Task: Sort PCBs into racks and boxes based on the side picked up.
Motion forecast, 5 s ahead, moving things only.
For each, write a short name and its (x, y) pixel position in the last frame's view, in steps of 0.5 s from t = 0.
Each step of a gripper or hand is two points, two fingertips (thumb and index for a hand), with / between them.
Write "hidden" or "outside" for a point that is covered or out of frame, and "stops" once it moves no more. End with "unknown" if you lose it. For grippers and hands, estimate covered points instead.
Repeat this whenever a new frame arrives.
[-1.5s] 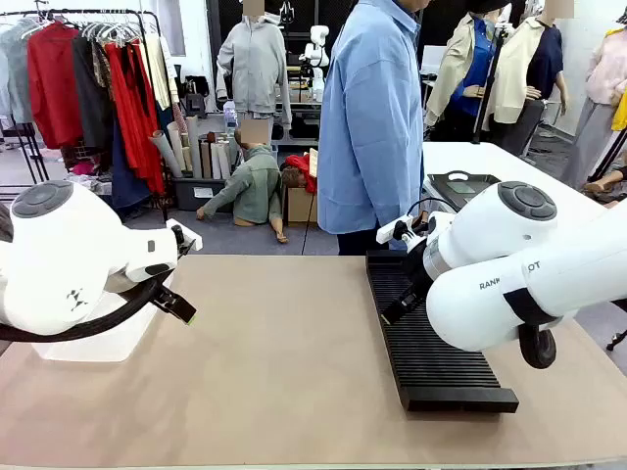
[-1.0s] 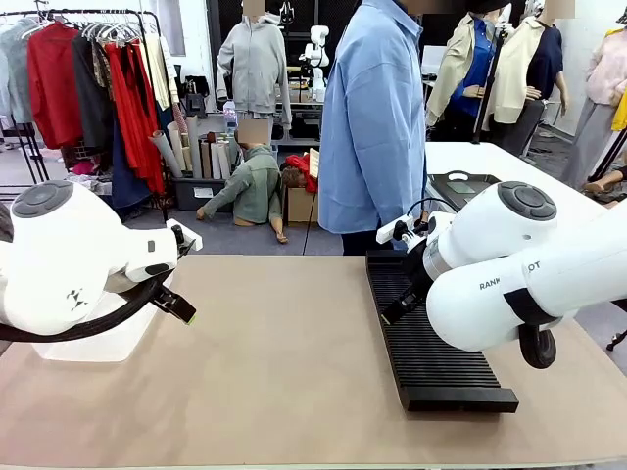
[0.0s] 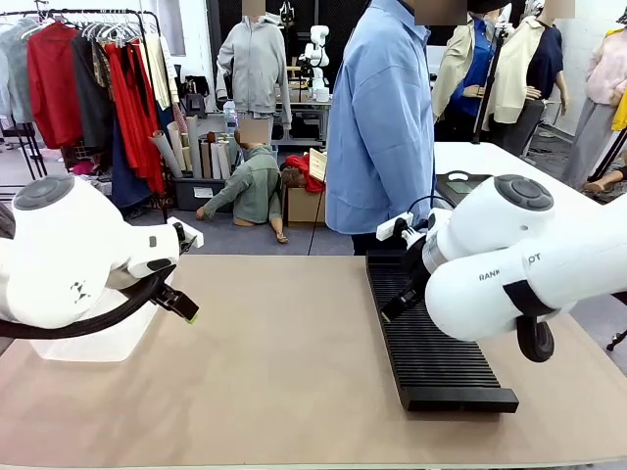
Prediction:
black tray with handles: (478, 194) hidden hidden hidden (402, 186) (339, 204) (295, 221) (297, 227) (297, 230) (289, 232) (288, 234)
green circuit board: hidden hidden hidden hidden (378, 191) (310, 207) (268, 222) (278, 217) (284, 210) (273, 222) (267, 226)
green circuit board: (466, 189) hidden hidden hidden (412, 182) (358, 200) (324, 217) (329, 223) (327, 226) (317, 226) (316, 227)
hand on the left: outside outside (505, 204)/(501, 212) outside (345, 184)/(342, 193) (295, 190)/(281, 199) (279, 210)/(247, 218) (282, 208)/(259, 211) (281, 196)/(269, 202) (274, 204)/(263, 209) (268, 207)/(256, 211)
hand on the right: outside outside outside (448, 158)/(452, 165) (440, 168)/(437, 175) (391, 188)/(392, 202) (361, 206)/(362, 222) (367, 213)/(368, 230) (364, 216)/(366, 233) (353, 214)/(356, 230) (352, 214)/(356, 230)
robot's left gripper: (193, 319)/(161, 300) (187, 296)/(154, 282) (171, 266)/(141, 262) (165, 232)/(145, 246) (137, 197)/(133, 229) (113, 200)/(113, 233) (108, 208)/(109, 238) stops
robot's right gripper: (416, 292)/(386, 313) (420, 255)/(385, 269) (426, 235)/(386, 240) (452, 221)/(418, 204) (492, 225)/(474, 192) (532, 232)/(530, 191) (539, 233)/(542, 190) stops

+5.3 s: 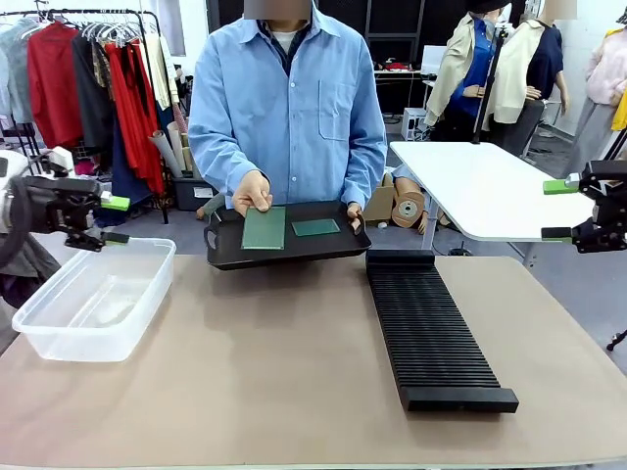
hand on the left: (265, 209)/(254, 212) (265, 211)/(253, 215) (261, 212)/(250, 216) (259, 214)/(248, 218) (258, 216)/(248, 219) (258, 216)/(248, 219) (258, 215)/(247, 218) (259, 214)/(247, 218) (259, 214)/(247, 217) (259, 214)/(247, 217) (240, 212)/(229, 219)
robot's left gripper: (129, 207)/(130, 239) (177, 211)/(178, 244) (212, 215)/(213, 248) (231, 219)/(234, 249) (241, 218)/(247, 248) (251, 221)/(255, 246) (257, 229)/(258, 239) stops

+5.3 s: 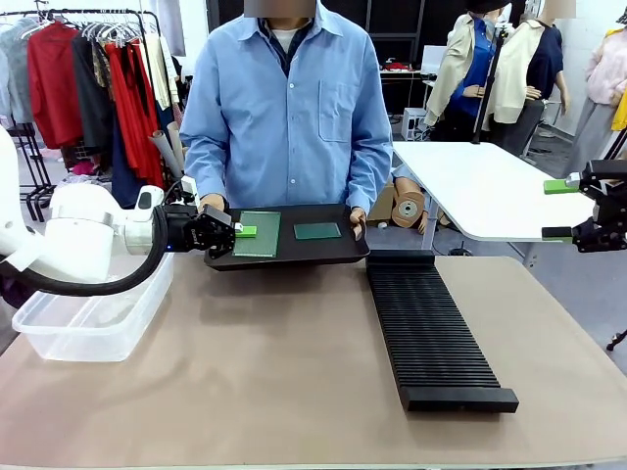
green circuit board: (257, 234) (251, 229) (245, 224) (215, 217) (168, 220) (138, 226) (121, 244) (120, 263) (124, 282) (125, 292) (126, 296)
robot's left gripper: (257, 234)/(258, 235) (257, 234)/(258, 235) (255, 232)/(255, 233) (214, 217)/(214, 218) (167, 219)/(167, 220) (139, 224)/(139, 225) (117, 244)/(116, 244) (123, 259)/(122, 259) (126, 281)/(125, 281) (128, 293)/(127, 293) (132, 289)/(125, 291)

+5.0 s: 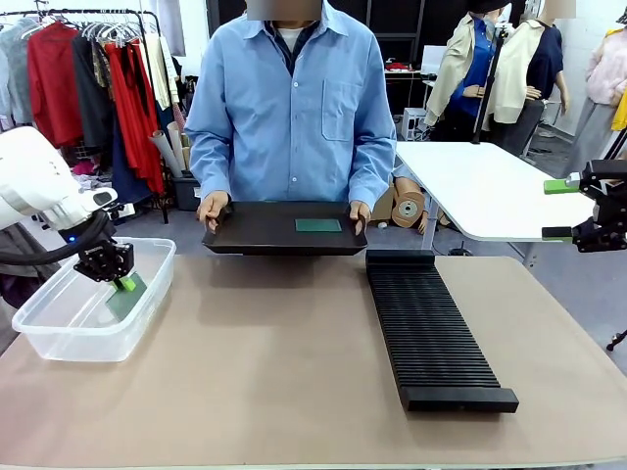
green circuit board: (126, 296) (122, 313) stops
green circuit board: (318, 225) (320, 227) (321, 227) (321, 224) (322, 220) (320, 213) (314, 196) (302, 198) (292, 206) (293, 204) (297, 202)
hand on the right: (355, 215)/(358, 232) (342, 204)/(361, 209) (305, 218)/(340, 231) (317, 217)/(347, 228) (329, 217)/(340, 219) (320, 202)/(328, 207) (308, 186)/(316, 191) (296, 186)/(306, 190) (286, 193)/(297, 196) (287, 191)/(299, 195) (291, 189)/(303, 193)
robot's left gripper: (132, 289)/(125, 291) (136, 280)/(111, 285) (124, 258)/(88, 260) (122, 254)/(86, 255) (123, 256)/(87, 257) (137, 230)/(114, 252) (131, 186)/(133, 223) (131, 168)/(140, 205) stops
robot's right gripper: (542, 233)/(544, 190) (542, 233)/(544, 190) (542, 233)/(544, 190) (542, 233)/(544, 190) (542, 233)/(544, 190) (542, 233)/(543, 190) (542, 233)/(543, 190) (542, 233)/(543, 190) (542, 233)/(543, 190) (542, 233)/(543, 190) (510, 245)/(509, 205)

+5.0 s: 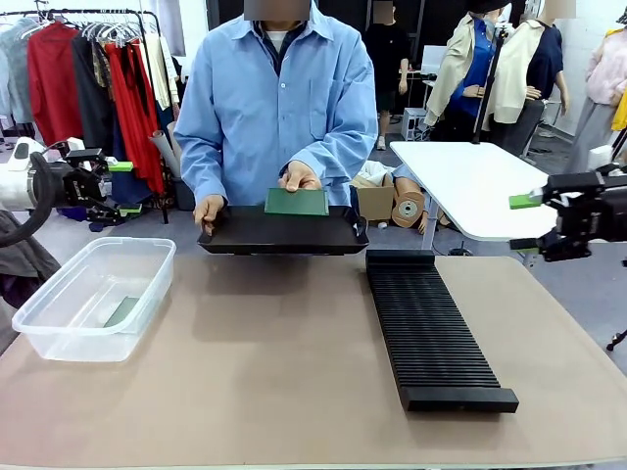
green circuit board: (297, 202) (297, 207) (303, 210) (307, 211) (311, 211) (313, 212) stops
hand on the right: (291, 189)/(303, 193) (291, 194)/(303, 198) (297, 197)/(308, 200) (300, 198)/(312, 201) (304, 199)/(315, 201) stops
robot's right gripper: (510, 245)/(509, 205) (460, 252)/(458, 215) (425, 239)/(427, 200) (392, 237)/(393, 201) (362, 227)/(363, 193) (351, 220)/(352, 186) (352, 220)/(352, 187) (351, 225)/(352, 191) (345, 223)/(348, 190) (336, 222)/(339, 190) (333, 219)/(336, 187)

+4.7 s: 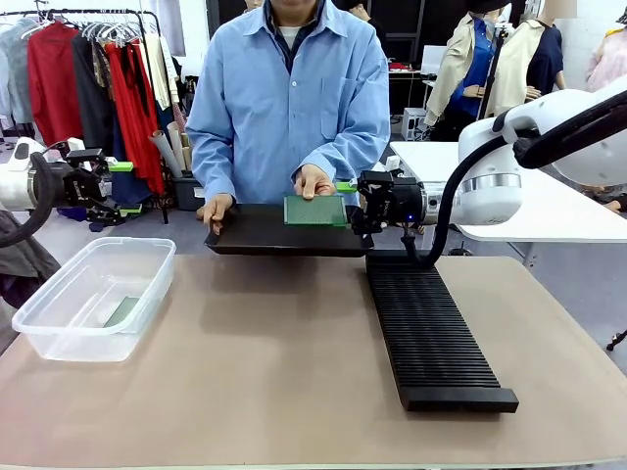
black tray with handles: (289, 229) (289, 229) (289, 229) (289, 229) (288, 229) (287, 229) (283, 229) (278, 229) (272, 231) (266, 232) (261, 233)
hand on the left: (217, 218)/(217, 233) (217, 218)/(217, 233) (217, 218)/(217, 233) (216, 218)/(216, 233) (215, 218)/(215, 233) (215, 218)/(215, 233) (212, 218)/(212, 233) (208, 218)/(208, 233) (202, 219)/(202, 234) (197, 220)/(197, 234) (193, 220)/(193, 235)
hand on the right: (308, 198)/(319, 200) (308, 196)/(320, 199) (308, 195)/(320, 198) (307, 195)/(319, 198) (307, 195)/(318, 198) (307, 196)/(318, 198) (338, 208)/(346, 214) (368, 220)/(371, 232) (357, 221)/(358, 235) (346, 222)/(345, 238) (337, 223)/(334, 240)
robot's right gripper: (334, 221)/(337, 189) (331, 218)/(334, 188) (327, 211)/(328, 197) (326, 205)/(326, 204) stops

